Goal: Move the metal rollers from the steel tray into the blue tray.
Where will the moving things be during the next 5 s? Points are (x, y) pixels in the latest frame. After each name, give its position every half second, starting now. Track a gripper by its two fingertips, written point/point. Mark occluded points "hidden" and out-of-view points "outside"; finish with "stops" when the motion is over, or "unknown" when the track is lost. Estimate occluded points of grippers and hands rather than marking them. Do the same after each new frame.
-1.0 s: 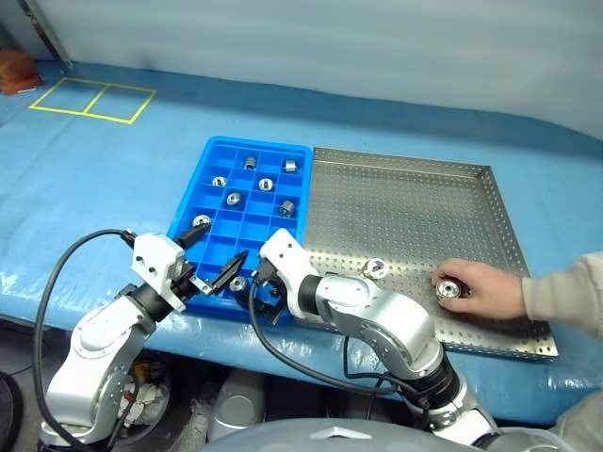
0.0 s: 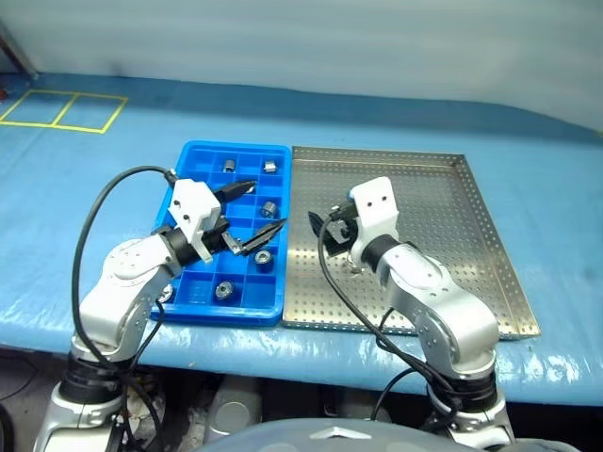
metal roller: (354, 262) (336, 257) (333, 253) (331, 237) (330, 218) (260, 199) (226, 215) (233, 227) (235, 234) hidden (201, 247)
left gripper: (256, 182)/(286, 218) (315, 200)/(334, 238) (328, 232)/(344, 261) (330, 224)/(344, 247) (331, 205)/(343, 223) (258, 189)/(275, 200) (220, 206)/(240, 214) (233, 205)/(255, 217) (250, 180)/(279, 200) (313, 179)/(337, 210) (378, 207)/(396, 241)
right gripper: (309, 212)/(351, 196) (382, 224)/(428, 220) (401, 232)/(447, 231) (391, 232)/(437, 229) (376, 231)/(421, 224) (307, 241)/(346, 218) (288, 246)/(321, 219) (297, 247)/(332, 222) (320, 245)/(358, 223) (358, 255)/(401, 241) (402, 275)/(453, 271)

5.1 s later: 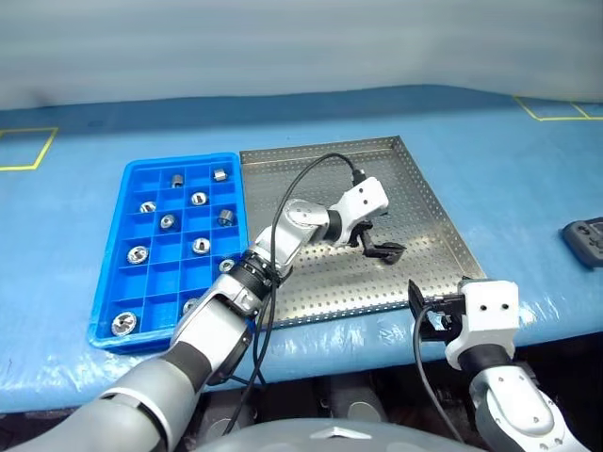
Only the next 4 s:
metal roller: (201, 247) (180, 256) (174, 260) (174, 259) hidden (239, 234) (243, 233) stops
metal roller: (390, 253) (371, 245) (367, 243) (367, 235) (336, 199) (263, 197) (210, 227) (207, 242) (210, 258)
left gripper: (388, 213)/(406, 248) (366, 229)/(380, 252) (364, 232)/(374, 250) (365, 227)/(376, 242) (330, 192)/(348, 206) (254, 191)/(277, 203) (201, 223)/(225, 230) (197, 237)/(220, 245) (201, 214)/(235, 229)
right gripper: (410, 279)/(464, 277) (410, 282)/(464, 282) (408, 275)/(463, 276) (397, 266)/(451, 263) (350, 249)/(395, 233) (304, 244)/(339, 218) (277, 259)/(304, 225) (269, 266)/(293, 229) (271, 266)/(297, 230)

